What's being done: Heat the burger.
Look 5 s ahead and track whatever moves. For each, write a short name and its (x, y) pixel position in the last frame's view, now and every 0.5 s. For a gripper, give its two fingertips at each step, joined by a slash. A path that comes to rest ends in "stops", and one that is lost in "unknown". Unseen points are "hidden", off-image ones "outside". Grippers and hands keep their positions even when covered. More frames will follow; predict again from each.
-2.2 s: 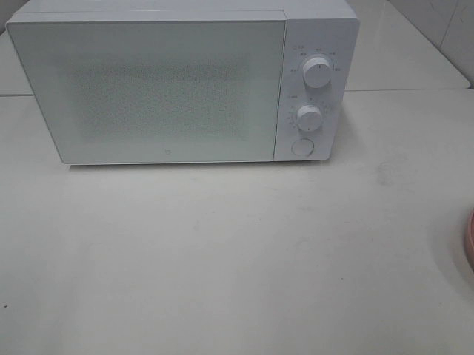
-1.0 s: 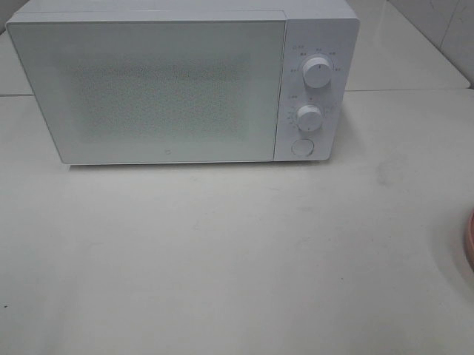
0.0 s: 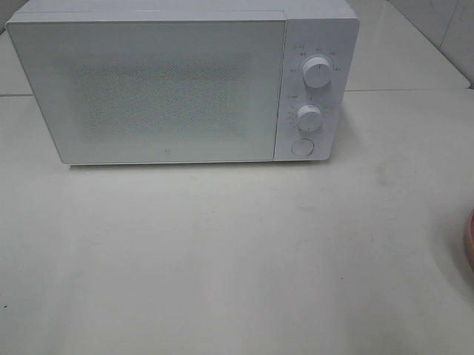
black robot gripper: outside outside (457, 87)/(462, 87) (417, 93)/(422, 93) (362, 105)/(368, 105) (320, 129)/(326, 129) (305, 153)/(310, 153) (308, 162)/(313, 163) (318, 164)/(320, 169) (321, 168)/(322, 174) (313, 168)/(315, 173)

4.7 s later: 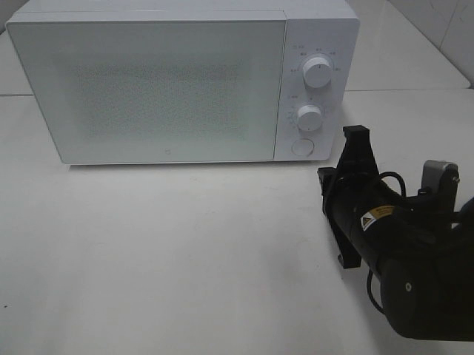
white microwave door: (153, 91) (153, 91) (153, 91) (153, 91) (153, 91) (153, 91) (154, 99) (123, 138) (96, 161) (88, 166) (81, 170)
black robot gripper: (320, 170)/(321, 175) (309, 166)/(310, 172) (305, 154)/(306, 159) (300, 149)/(301, 154) (299, 148)/(301, 153) (299, 146)/(301, 150) (299, 144)/(300, 148) (298, 143)/(300, 148) (299, 147)/(300, 151) (300, 154)/(301, 158) (302, 165)/(304, 169)

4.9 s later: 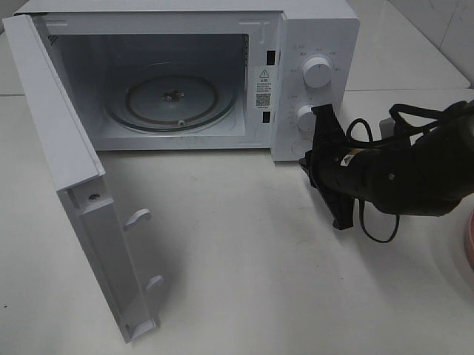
black robot gripper: (301, 160)/(302, 164) (309, 186)/(312, 190) (325, 215)/(330, 218) (343, 243)/(349, 246) (393, 242)/(399, 243) (446, 238)/(452, 240) (452, 257)/(467, 248) (447, 282)/(473, 259) (448, 291)/(473, 262) (464, 289)/(473, 266) (473, 282)/(473, 268)

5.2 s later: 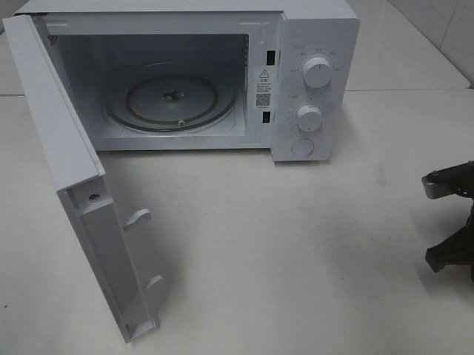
pink plate: hidden hidden hidden hidden hidden (453, 205) (422, 189) (377, 181) (325, 181) (299, 183) (286, 176)
burger: hidden hidden hidden hidden hidden (457, 177) (422, 159) (365, 147) (302, 150) (273, 152) (262, 145)
black robot gripper: (473, 280)/(473, 269) (473, 278)/(473, 268) (473, 273)/(473, 262) (473, 258)/(473, 246) (473, 233)/(473, 220) (471, 206)/(473, 192) (447, 185)/(448, 170) (406, 173)/(406, 159) (354, 171)/(353, 157) (331, 169)/(328, 155) (325, 152)/(322, 139)

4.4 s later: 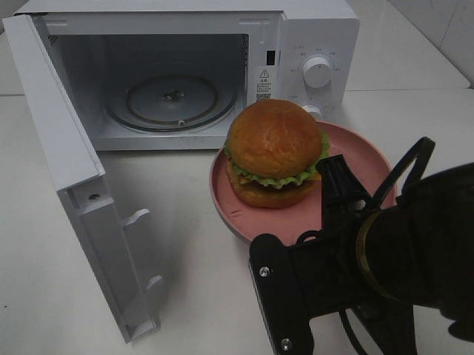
pink plate: (302, 185) (288, 177) (275, 170) (261, 162) (240, 158) (220, 155) (197, 145) (178, 125) (171, 112) (180, 96) (175, 91)
burger: (276, 153) (264, 146) (253, 140) (242, 133) (222, 131) (202, 129) (181, 120) (167, 97) (160, 86) (163, 75) (159, 70)
black robot gripper: (333, 172)/(330, 158) (327, 156)/(323, 142) (321, 139)/(317, 126) (315, 123)/(311, 109) (291, 120)/(288, 107) (268, 117)/(264, 104) (242, 107)/(238, 95) (218, 86)/(215, 74) (205, 77)/(202, 65) (201, 70)/(198, 58) (194, 70)/(192, 59)

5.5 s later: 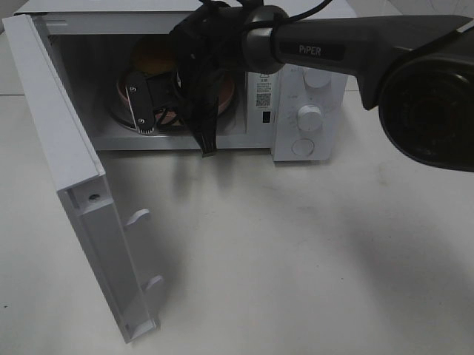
black robot gripper: (193, 72)/(191, 62) (196, 90)/(192, 60) (211, 109)/(204, 52) (238, 134)/(239, 37) (275, 158)/(285, 43) (326, 178)/(347, 80) (397, 204)/(416, 115) (465, 228)/(473, 142) outside outside outside

